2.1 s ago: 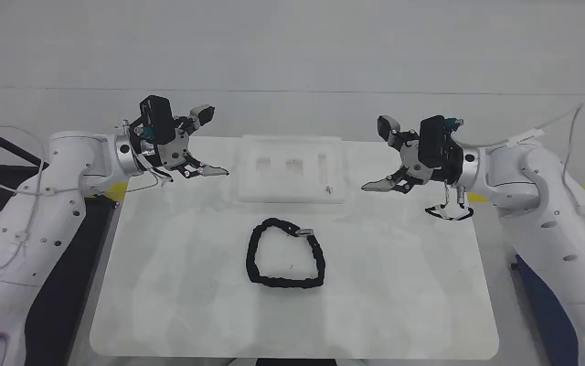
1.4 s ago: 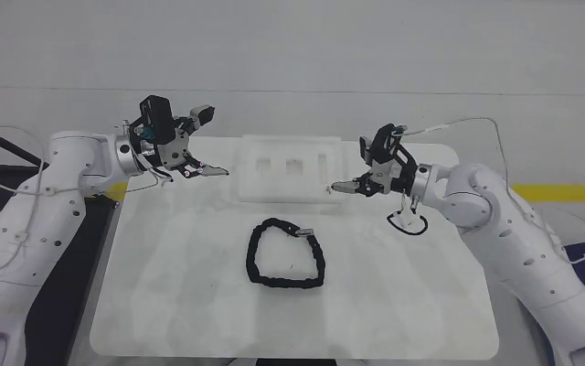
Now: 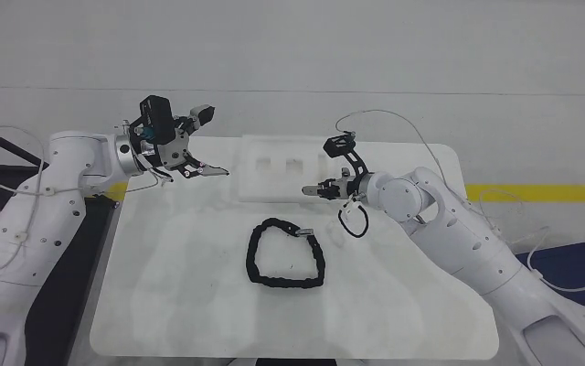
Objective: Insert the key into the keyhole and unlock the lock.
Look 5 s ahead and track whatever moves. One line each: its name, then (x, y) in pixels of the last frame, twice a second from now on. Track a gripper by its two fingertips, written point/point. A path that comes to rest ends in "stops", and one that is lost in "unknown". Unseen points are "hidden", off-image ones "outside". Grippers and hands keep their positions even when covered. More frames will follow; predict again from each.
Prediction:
small silver key: hidden hidden hidden hidden hidden hidden (326, 187) (325, 187) (335, 178) (352, 165) (359, 161)
robot's right gripper: (302, 191)/(340, 178) (297, 193)/(335, 178) (303, 192)/(335, 186) (314, 193)/(335, 188) (315, 192)/(334, 187) (321, 191)/(330, 189) (327, 184)/(328, 184) (326, 183)/(327, 183) (334, 179)/(335, 179) (363, 160)/(363, 160) (366, 158)/(366, 158)

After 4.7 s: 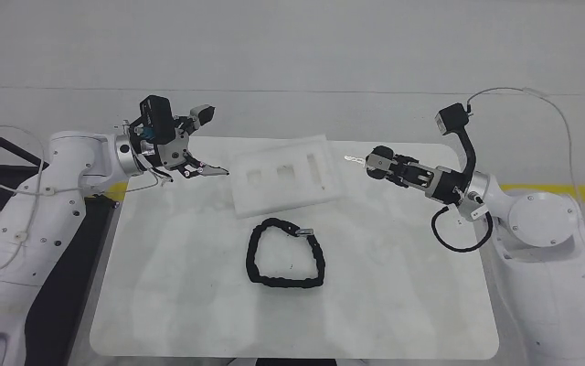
robot's left gripper: (212, 108)/(227, 175) (213, 108)/(228, 175) (266, 161)/(271, 222) (292, 195)/(285, 252) (302, 209)/(292, 263) (303, 209)/(292, 263) (306, 211)/(295, 264) (307, 213)/(299, 256) (304, 217)/(299, 251) (304, 219)/(301, 244) (305, 229)/(304, 233)

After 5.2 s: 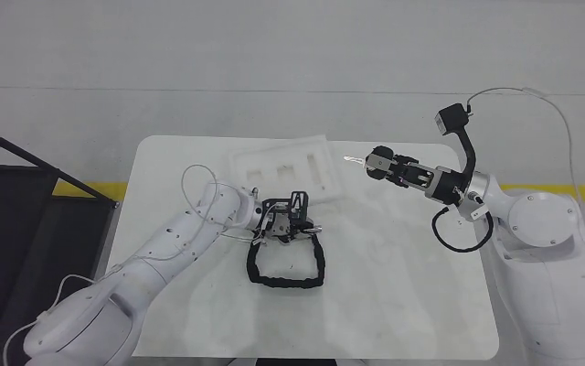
small silver key: (359, 161) (359, 162) (383, 188) (392, 211) (392, 216) (388, 226) (382, 227) (376, 227) stops
black chain lock: (286, 253) (296, 250) (312, 239) (324, 233) (325, 231) (328, 234) (332, 232) stops
robot's left gripper: (311, 229)/(311, 233) (329, 226)/(328, 231) (333, 225)/(332, 231) (341, 224)/(340, 231) (341, 222)/(341, 229) (341, 224)/(341, 231) (347, 223)/(347, 229) stops
robot's right gripper: (366, 158)/(366, 158) (366, 159)/(366, 159) (392, 187)/(392, 186) (401, 203)/(402, 203) (398, 207)/(399, 206) (395, 223)/(395, 222) (389, 224)/(389, 224) (380, 224)/(381, 223) stops

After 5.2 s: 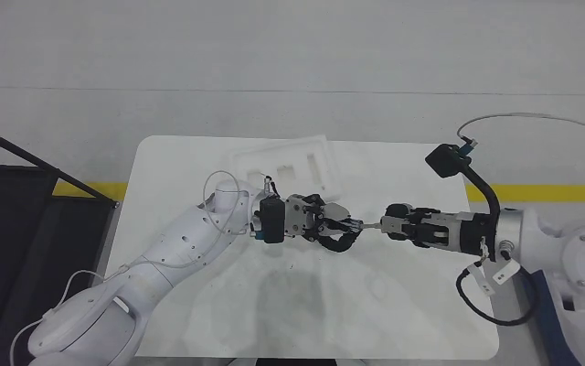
small silver key: (376, 225) (381, 219) (382, 218) (371, 230) (367, 234) (372, 221) (377, 208) (387, 194) (398, 187) stops
black chain lock: (335, 231) (334, 227) (335, 225) (345, 229) (345, 228) (346, 221) (347, 214) (348, 210) (349, 212) (354, 210) (357, 207)
robot's left gripper: (350, 220)/(350, 226) (351, 218)/(351, 224) (349, 207)/(349, 213) (361, 214)/(361, 221) (364, 217)/(364, 224) (365, 217)/(365, 224) (358, 199)/(358, 205) (364, 191)/(366, 197) (365, 191)/(367, 197) (373, 191)/(375, 197) (378, 187)/(380, 193)
robot's right gripper: (380, 221)/(381, 221) (380, 215)/(381, 214) (389, 210)/(390, 210) (374, 224)/(374, 224) (366, 231)/(367, 231) (359, 235)/(360, 234) (371, 214)/(372, 214) (399, 182)/(400, 182) (404, 180)/(405, 180) (411, 179)/(411, 179) (401, 184)/(402, 184)

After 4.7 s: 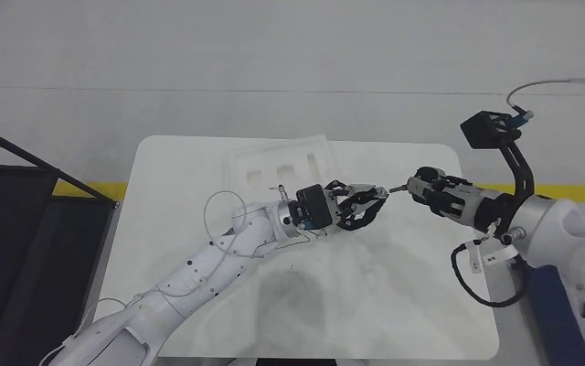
small silver key: (402, 188) (395, 189) (394, 188) (394, 188) (394, 187) (394, 186) (391, 190) stops
black chain lock: (357, 208) (357, 207) (357, 207) (357, 207) (357, 208) (357, 209) (358, 209) (355, 212) (350, 215) stops
robot's left gripper: (376, 188)/(378, 194) (377, 186)/(380, 192) (376, 187)/(378, 193) (376, 188)/(378, 194) (377, 189)/(379, 194) (377, 187)/(380, 193) (379, 190)/(382, 196) (375, 188)/(378, 194) (367, 190)/(369, 196) (363, 193)/(365, 198) (369, 196)/(370, 202)
robot's right gripper: (408, 181)/(409, 181) (400, 183)/(401, 183) (398, 182)/(399, 182) (398, 181)/(399, 181) (398, 180)/(399, 180) (399, 180)/(400, 180) (394, 187)/(395, 187) (374, 187)/(410, 184) (363, 237)/(406, 184) (361, 243)/(402, 183) (366, 253)/(395, 182)

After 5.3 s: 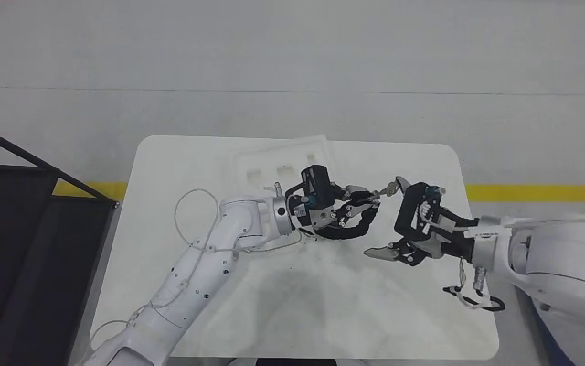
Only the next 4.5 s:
small silver key: (388, 190) (385, 199) (384, 205) (384, 208) (383, 211) (379, 213) (368, 223) (361, 232) stops
black chain lock: (345, 216) (343, 221) (344, 224) (346, 226) (346, 230) (342, 236) (338, 241) (336, 246) stops
robot's left gripper: (370, 194)/(372, 200) (363, 201)/(365, 207) (364, 207)/(365, 213) (368, 210)/(369, 216) (369, 213)/(370, 218) (359, 209)/(360, 215) (355, 221)/(356, 228) (341, 175)/(359, 232) (308, 134)/(322, 207) (285, 111)/(295, 186)
robot's right gripper: (366, 258)/(391, 186) (385, 240)/(407, 167) (381, 219)/(386, 189) (381, 208)/(382, 206) (379, 212)/(379, 211) (378, 220)/(392, 192) (395, 225)/(425, 178) (400, 222)/(430, 176) (402, 219)/(429, 161) (408, 198)/(436, 137)

